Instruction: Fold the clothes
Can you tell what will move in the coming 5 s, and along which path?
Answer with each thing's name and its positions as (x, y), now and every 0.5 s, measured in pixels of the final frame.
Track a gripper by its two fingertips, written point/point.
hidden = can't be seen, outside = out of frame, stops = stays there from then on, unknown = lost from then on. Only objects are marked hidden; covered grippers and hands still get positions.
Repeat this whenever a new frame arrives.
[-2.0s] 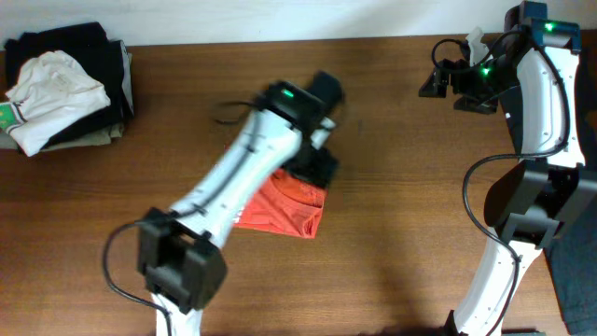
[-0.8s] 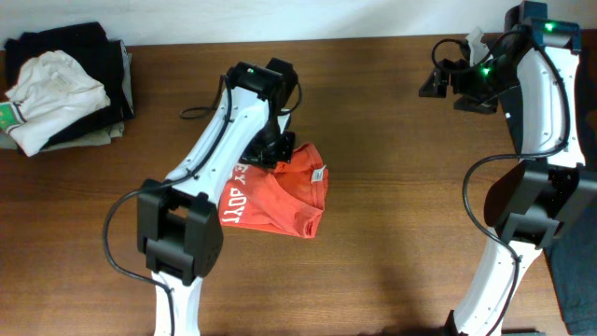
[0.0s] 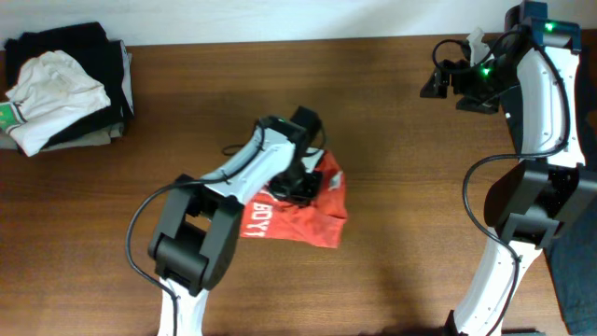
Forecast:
red printed T-shirt: (295, 201) (305, 204) (316, 208) (317, 207) (291, 177) (169, 75) (111, 67) (80, 71) (67, 84) (54, 97) (52, 99)
robot's left gripper: (305, 203)/(306, 204) (334, 170)/(345, 174) (301, 138)/(343, 150) (261, 196)/(288, 194) (264, 158)/(265, 158) (134, 60)/(135, 60) (61, 58)/(62, 57) (22, 91)/(23, 91) (11, 77)/(11, 77) (50, 81)/(50, 81) (14, 126)/(14, 126)

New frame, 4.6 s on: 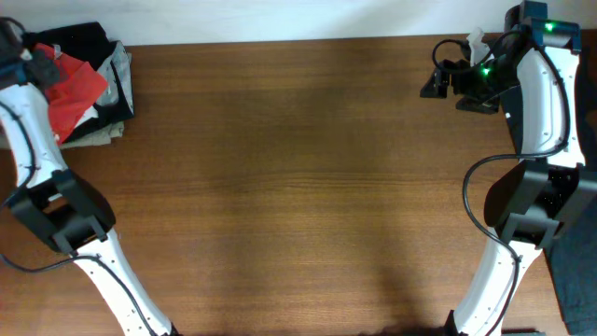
robot's left gripper: (38, 74)/(38, 74) (14, 125)/(14, 125) (84, 74)/(84, 74) (54, 58)/(84, 38) (80, 93)/(117, 61) (80, 93)/(117, 61) (80, 92)/(117, 60) (80, 93)/(117, 61) (80, 93)/(117, 60) (80, 93)/(117, 60) (126, 210)/(181, 193)
robot's right gripper: (422, 94)/(456, 105) (422, 94)/(456, 105) (422, 94)/(456, 105) (422, 94)/(456, 105) (466, 92)/(514, 100) (511, 155)/(585, 158) (462, 193)/(529, 177) (410, 204)/(463, 185) (414, 206)/(462, 198) stops

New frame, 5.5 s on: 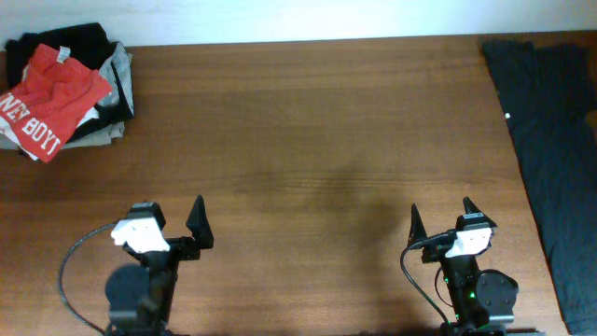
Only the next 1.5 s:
robot's left gripper: (150, 202)/(199, 197) (153, 215)/(203, 211) stops

